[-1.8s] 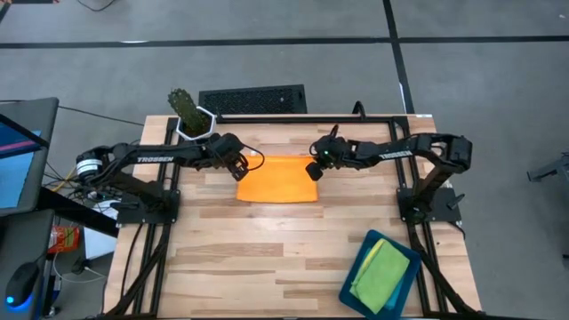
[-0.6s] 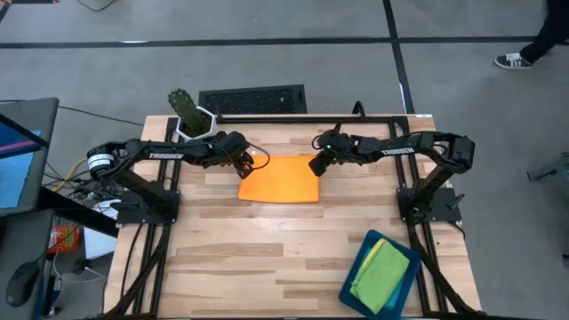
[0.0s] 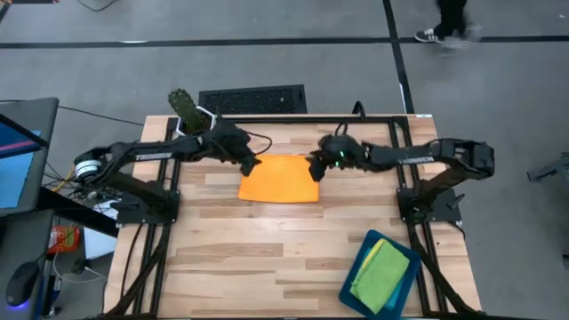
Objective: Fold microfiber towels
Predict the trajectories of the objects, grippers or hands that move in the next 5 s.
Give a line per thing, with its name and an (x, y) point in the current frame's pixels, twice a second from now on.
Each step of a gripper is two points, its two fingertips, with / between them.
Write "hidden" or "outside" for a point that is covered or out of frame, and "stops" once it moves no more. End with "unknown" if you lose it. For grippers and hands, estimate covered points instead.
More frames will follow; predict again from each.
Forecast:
robot's left gripper: (256, 156)/(261, 162) (250, 182)/(250, 183) (245, 193)/(245, 193) (243, 195)/(243, 195) (244, 197)/(244, 197) (244, 200)/(244, 200) (249, 201)/(249, 201) (257, 193)/(257, 193) (270, 194)/(270, 194) (278, 201)/(278, 201) (277, 201)/(277, 201)
robot's right gripper: (305, 159)/(310, 153) (304, 191)/(304, 191) (303, 196)/(304, 196) (306, 200)/(307, 199) (308, 202)/(309, 201) (313, 200)/(313, 199) (315, 199)/(315, 197) (318, 205)/(318, 205) (319, 203)/(320, 202) (321, 207)/(322, 200) (324, 204)/(324, 203)

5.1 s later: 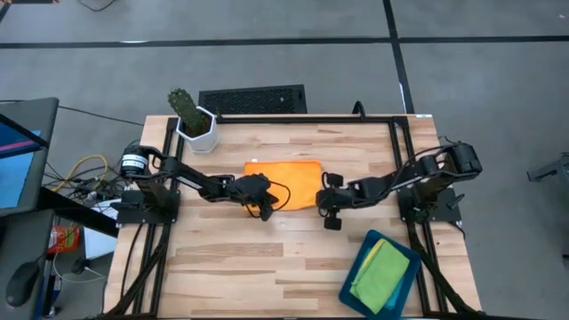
robot's left gripper: (278, 200)/(278, 200) (297, 204)/(297, 204) (302, 215)/(302, 215) (297, 207)/(297, 207) (297, 213)/(297, 213) (297, 214)/(297, 214) (295, 214)/(295, 214) (279, 207)/(279, 207) (275, 208)/(275, 208) (277, 207)/(277, 207) (267, 201)/(267, 201)
robot's right gripper: (320, 204)/(320, 203) (317, 204)/(317, 203) (320, 210)/(320, 209) (320, 211)/(320, 210) (315, 211)/(315, 210) (303, 206)/(303, 205) (293, 213)/(293, 213) (286, 213)/(286, 212) (285, 218)/(285, 216) (282, 219)/(281, 214) (279, 210)/(277, 201)

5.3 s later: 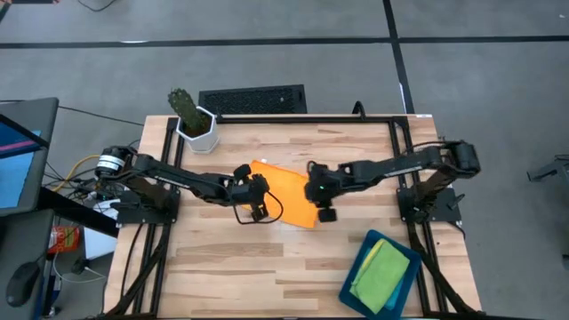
orange microfiber towel: (282, 195) (283, 195) (283, 195) (283, 195) (283, 195) (282, 194) (280, 194) (277, 194) (273, 195) (270, 194) (268, 194)
robot's left gripper: (266, 191)/(266, 191) (288, 210)/(288, 210) (286, 214)/(286, 214) (285, 214)/(285, 214) (285, 214)/(285, 214) (285, 213)/(285, 213) (275, 201)/(275, 201) (261, 208)/(261, 208) stops
robot's right gripper: (309, 202)/(308, 195) (315, 230)/(313, 223) (313, 236)/(312, 229) (311, 231)/(310, 223) (313, 226)/(313, 225) (301, 220)/(300, 220) (293, 214)/(293, 213) (286, 219)/(286, 218) (273, 220)/(273, 219) (268, 218)/(268, 217) (266, 213)/(266, 212)

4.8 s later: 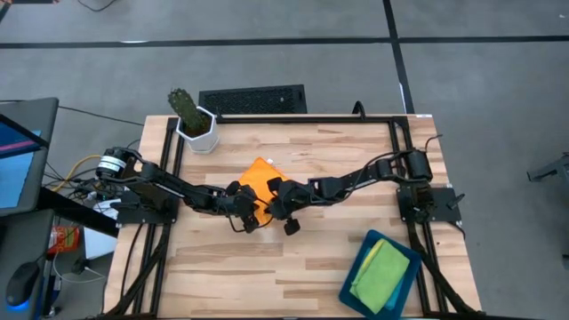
robot's left gripper: (259, 207)/(259, 207) (250, 199)/(250, 199) (249, 208)/(249, 208) (256, 210)/(256, 210) (256, 210)/(256, 210) (251, 208)/(251, 208) (251, 208)/(251, 208) (250, 208)/(250, 208) (243, 205)/(243, 205) (252, 209)/(252, 209) (256, 215)/(256, 215)
robot's right gripper: (265, 212)/(264, 211) (266, 213)/(266, 212) (265, 213)/(264, 212) (265, 218)/(265, 216) (261, 214)/(261, 213) (258, 216)/(257, 214) (251, 216)/(251, 214) (254, 214)/(252, 210) (248, 214)/(245, 203) (265, 189)/(264, 179) (277, 195)/(276, 190)

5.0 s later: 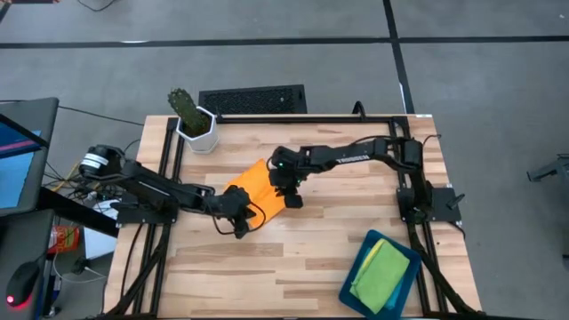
robot's left gripper: (256, 215)/(256, 215) (252, 212)/(252, 212) (248, 212)/(248, 212) (243, 211)/(243, 211) (243, 210)/(243, 210) (243, 211)/(243, 211) (244, 211)/(244, 211) (244, 212)/(244, 212) (244, 212)/(244, 212) (246, 206)/(246, 206) (223, 184)/(225, 185)
robot's right gripper: (277, 195)/(276, 190) (282, 192)/(282, 188) (274, 187)/(274, 184) (267, 183)/(267, 181) (262, 211)/(262, 210) (253, 209)/(253, 208) (245, 223)/(245, 222) (248, 226)/(248, 225) (248, 213)/(248, 212) (264, 164)/(264, 161) (270, 159)/(272, 148)

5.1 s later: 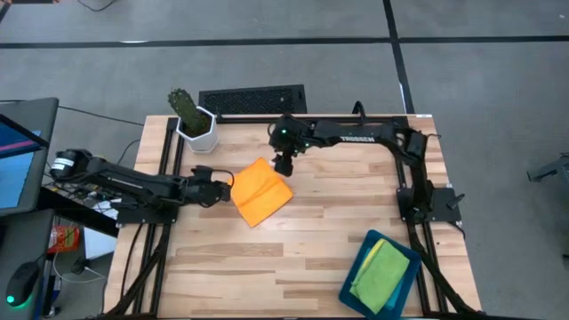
orange microfiber towel: (257, 192) (257, 192) (262, 195) (271, 201) (275, 204) (275, 204) (276, 202) (278, 199) (279, 200) (281, 200) (281, 207)
robot's left gripper: (224, 183)/(228, 184) (253, 178)/(254, 178) (288, 185)/(288, 185) (298, 214)/(298, 214) (291, 191)/(291, 191) (249, 175)/(252, 178) (243, 185)/(250, 189) (247, 186)/(248, 187) (256, 183)/(256, 183) (256, 185)/(256, 185) (258, 206)/(258, 206)
robot's right gripper: (273, 160)/(275, 150) (300, 161)/(300, 157) (322, 161)/(322, 161) (330, 167)/(330, 166) (304, 171)/(307, 166) (286, 180)/(292, 170) (285, 179)/(291, 170) (289, 175)/(289, 175) (290, 171)/(290, 171) (295, 174)/(295, 174) (296, 192)/(296, 192)

